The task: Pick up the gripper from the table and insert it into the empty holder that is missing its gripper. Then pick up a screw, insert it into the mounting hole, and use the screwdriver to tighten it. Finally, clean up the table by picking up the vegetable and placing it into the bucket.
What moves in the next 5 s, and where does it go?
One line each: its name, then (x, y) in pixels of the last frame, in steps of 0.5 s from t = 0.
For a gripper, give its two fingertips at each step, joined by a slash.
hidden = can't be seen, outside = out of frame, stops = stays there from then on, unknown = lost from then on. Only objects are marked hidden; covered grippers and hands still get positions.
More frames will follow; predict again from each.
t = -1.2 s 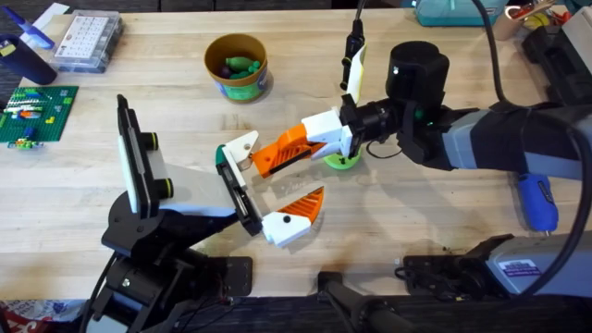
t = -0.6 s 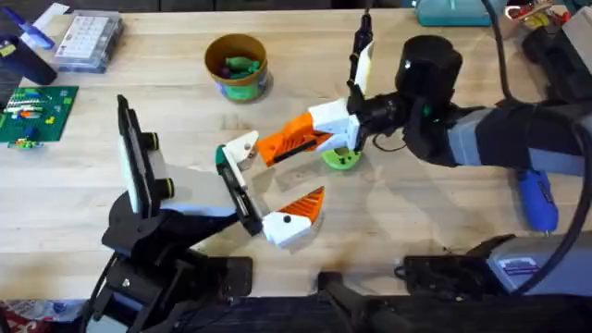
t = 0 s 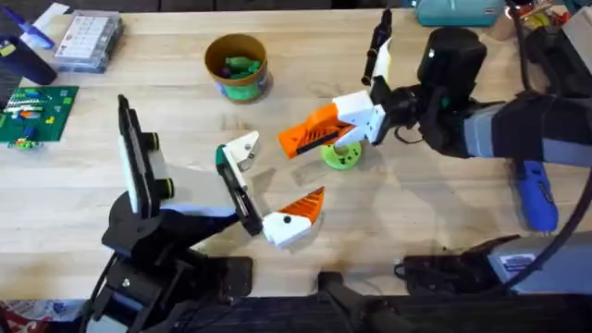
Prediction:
orange ribbed gripper finger: (309, 137) (296, 141) (283, 144) (270, 148) (262, 142) (256, 138) stops
robot's left gripper: (294, 146)/(323, 190) (294, 146)/(323, 190) (290, 143)/(321, 185) (289, 141)/(320, 182) (283, 137)/(317, 175) (280, 135)/(314, 170) (278, 134)/(313, 169) (278, 134)/(313, 169) (278, 133)/(313, 169) (279, 134)/(314, 170) (290, 142)/(321, 183)
robot's right gripper: (308, 131)/(308, 131) (291, 146)/(291, 146) (274, 145)/(274, 145) (267, 141)/(267, 141) (251, 136)/(251, 136) (246, 131)/(246, 131) (244, 130)/(244, 130) (244, 131)/(244, 131) (241, 126)/(244, 130) (240, 123)/(245, 132) (234, 122)/(242, 135)

